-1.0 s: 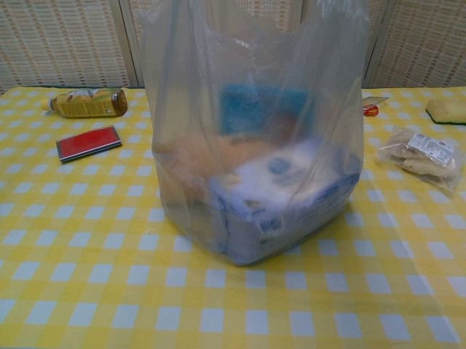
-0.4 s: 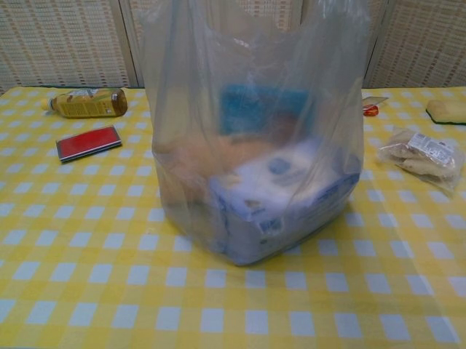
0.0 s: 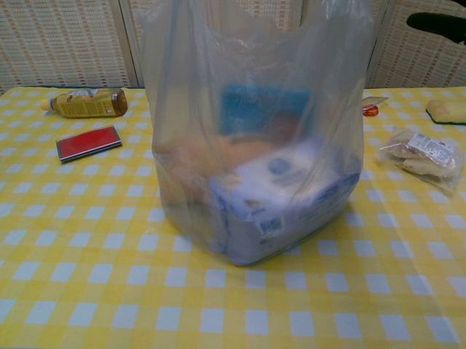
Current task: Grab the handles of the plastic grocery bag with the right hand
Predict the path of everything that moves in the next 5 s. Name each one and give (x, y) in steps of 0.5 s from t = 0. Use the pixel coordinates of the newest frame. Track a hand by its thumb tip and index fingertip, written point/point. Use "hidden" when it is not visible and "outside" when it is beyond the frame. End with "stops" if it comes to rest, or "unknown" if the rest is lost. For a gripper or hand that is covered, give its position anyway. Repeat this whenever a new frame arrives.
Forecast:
translucent plastic grocery bag with groceries: (255, 129) (257, 128) (257, 128) (257, 128) (254, 129) (255, 129) (253, 129) (253, 130) (245, 131) (232, 135) (225, 137)
right robot hand: (459, 0)/(409, 15) (435, 0)/(370, 2) (417, 0)/(352, 1) (391, 0)/(326, 2) (358, 0)/(296, 3) (318, 0)/(253, 2) (282, 0)/(220, 1) (252, 0)/(196, 0) (216, 0)/(163, 0) (175, 0)/(127, 4) (149, 0)/(104, 9)

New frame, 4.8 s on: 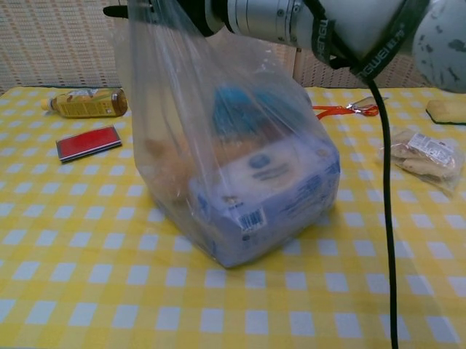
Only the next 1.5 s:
translucent plastic grocery bag with groceries: (225, 140) (226, 135) (217, 119) (177, 69)

